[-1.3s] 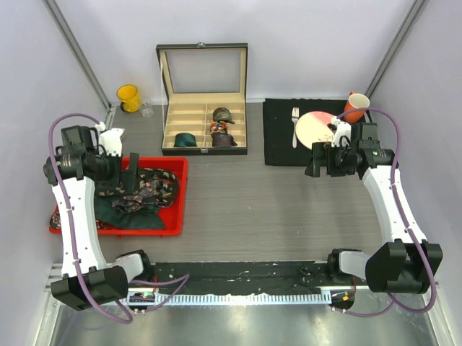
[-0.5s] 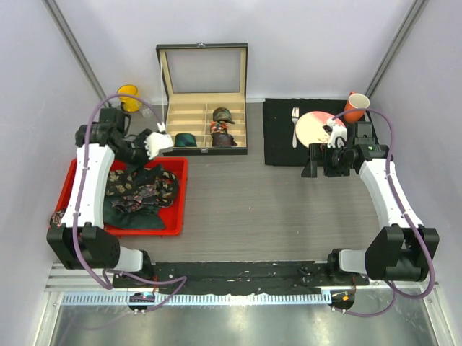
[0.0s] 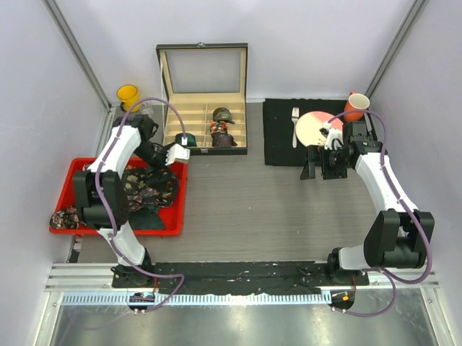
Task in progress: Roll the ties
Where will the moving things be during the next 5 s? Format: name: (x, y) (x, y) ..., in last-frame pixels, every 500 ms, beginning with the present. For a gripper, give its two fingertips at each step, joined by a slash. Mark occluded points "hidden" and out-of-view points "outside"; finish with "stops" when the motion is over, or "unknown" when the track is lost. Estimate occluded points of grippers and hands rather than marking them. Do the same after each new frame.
black tie with gold floral pattern: (141, 184) (141, 184) (141, 184) (141, 184) (139, 180) (159, 165) (190, 135) (211, 101) (211, 79) (240, 129) (275, 184)
robot's left gripper: (169, 170)/(167, 191) (170, 186)/(167, 203) (169, 197)/(168, 207) (169, 203)/(168, 211) (168, 186)/(168, 186) (182, 142)/(182, 142) (211, 97)/(211, 97) (215, 29)/(215, 29) (204, 13)/(204, 13) (176, 34)/(176, 34) (212, 168)/(212, 168)
robot's right gripper: (301, 178)/(323, 178) (301, 178)/(323, 178) (301, 179)/(323, 179) (301, 179)/(323, 179) (301, 179)/(323, 179) (298, 165)/(318, 164) (293, 155)/(311, 154) (255, 144)/(270, 131) (212, 158)/(223, 144) (235, 148)/(235, 148) (348, 172)/(348, 172)

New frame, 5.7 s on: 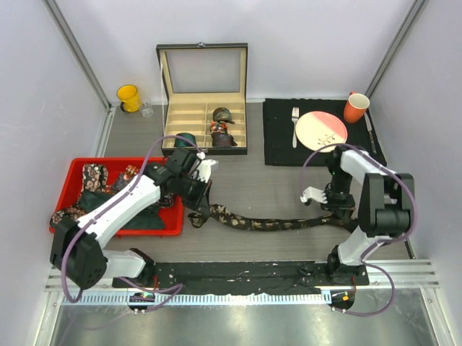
black tie with gold floral pattern: (278, 223) (285, 216) (289, 209) (292, 207) (300, 211) (312, 218) (317, 219) (315, 218) (309, 214) (310, 211) (311, 211)
robot's left gripper: (209, 213)/(209, 213) (206, 202)/(214, 202) (203, 182)/(215, 191) (227, 205)/(227, 224) (212, 209)/(211, 217) (210, 184)/(210, 204) (242, 215)/(236, 229) (209, 199)/(209, 199) (208, 179)/(207, 192) (222, 185)/(219, 198) (239, 200)/(233, 212)
robot's right gripper: (347, 221)/(347, 221) (344, 212)/(344, 206) (353, 193)/(357, 182) (333, 209)/(336, 207) (340, 222)/(343, 222) (351, 230)/(354, 229) (352, 230)/(356, 230) (356, 232)/(359, 231) (357, 230)/(360, 230) (358, 225)/(361, 224) (358, 225)/(361, 224)

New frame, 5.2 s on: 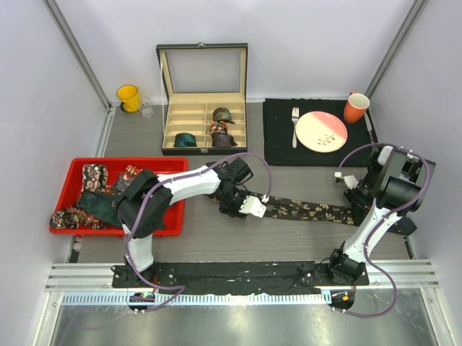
black tie with gold floral pattern: (312, 211) (312, 211) (315, 210) (317, 209) (317, 207) (313, 200) (310, 196) (315, 198) (322, 201) (324, 201) (325, 204)
robot's left gripper: (238, 208)/(234, 216) (240, 205)/(240, 205) (244, 192)/(244, 192) (244, 182)/(244, 183) (235, 176)/(232, 197) (224, 149)/(232, 174) (227, 162)/(231, 184) (223, 173)/(227, 193) (217, 181)/(222, 202) (241, 171)/(243, 193) (248, 182)/(247, 200)
robot's right gripper: (358, 225)/(361, 224) (359, 225)/(361, 224) (361, 224)/(361, 224) (361, 224)/(361, 224) (361, 224)/(361, 224) (359, 195)/(368, 188) (357, 192)/(363, 192) (362, 195)/(366, 196) (386, 201)/(391, 201) (377, 164)/(393, 161) (349, 139)/(370, 138)

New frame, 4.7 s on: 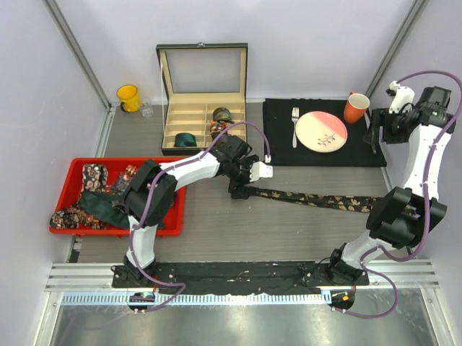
black tie with gold floral pattern: (326, 202) (323, 206) (319, 208) stops
robot's left gripper: (248, 176)/(248, 198) (239, 196)/(239, 206) (222, 202)/(224, 221) (206, 202)/(209, 223) (207, 205)/(209, 224) (211, 209)/(211, 216) (225, 203)/(226, 207) stops
robot's right gripper: (365, 140)/(384, 139) (317, 166)/(332, 165) (280, 192)/(289, 193) (251, 196)/(252, 196) (233, 208)/(233, 208) (232, 209)/(232, 209) (232, 208)/(232, 208) (236, 201)/(240, 202) (231, 203)/(237, 205) (230, 205)/(235, 208) (233, 207)/(233, 207)

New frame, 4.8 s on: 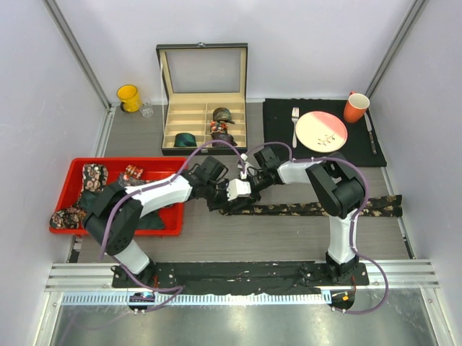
robot's left gripper: (226, 205)/(226, 208) (226, 194)/(228, 210) (233, 198)/(233, 213) (233, 206)/(233, 211) (233, 205)/(234, 209) (233, 200)/(234, 214) (234, 204)/(235, 209) (235, 204)/(236, 210) (236, 205)/(236, 209) (235, 199)/(236, 215) (241, 203)/(240, 213)
robot's right gripper: (232, 208)/(232, 208) (238, 206)/(238, 206) (244, 208)/(244, 208) (240, 207)/(247, 210) (240, 206)/(243, 207) (245, 209)/(245, 209) (244, 207)/(248, 210) (241, 203)/(245, 206) (239, 203)/(244, 206) (245, 208)/(245, 208) (248, 209)/(248, 209)

